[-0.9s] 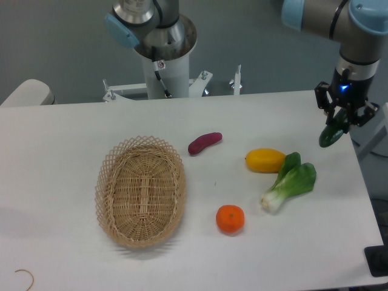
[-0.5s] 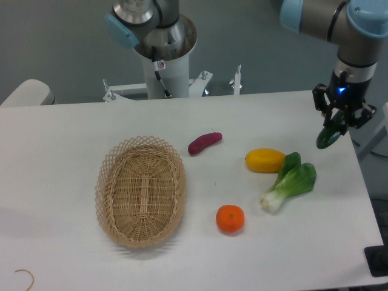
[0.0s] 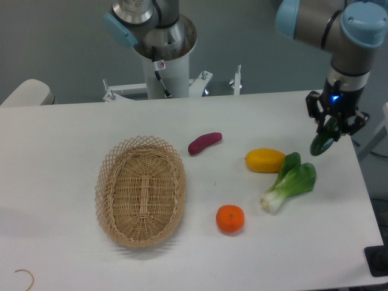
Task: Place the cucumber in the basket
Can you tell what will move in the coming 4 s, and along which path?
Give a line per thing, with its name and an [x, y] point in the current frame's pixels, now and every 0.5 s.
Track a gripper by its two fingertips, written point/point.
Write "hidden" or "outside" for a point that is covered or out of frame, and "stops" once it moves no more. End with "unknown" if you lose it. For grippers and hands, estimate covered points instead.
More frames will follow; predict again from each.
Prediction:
dark green cucumber: [326, 135] [276, 170] [221, 173] [166, 176] [124, 181] [130, 190] [135, 198] [141, 199] [147, 199]
gripper: [334, 134]/[331, 133] [284, 168]/[281, 167] [197, 160]/[195, 159] [130, 173]/[128, 172] [123, 188]/[121, 187] [128, 195]/[126, 193] [157, 202]/[129, 188] [226, 198]/[192, 186] [295, 172]/[261, 157]

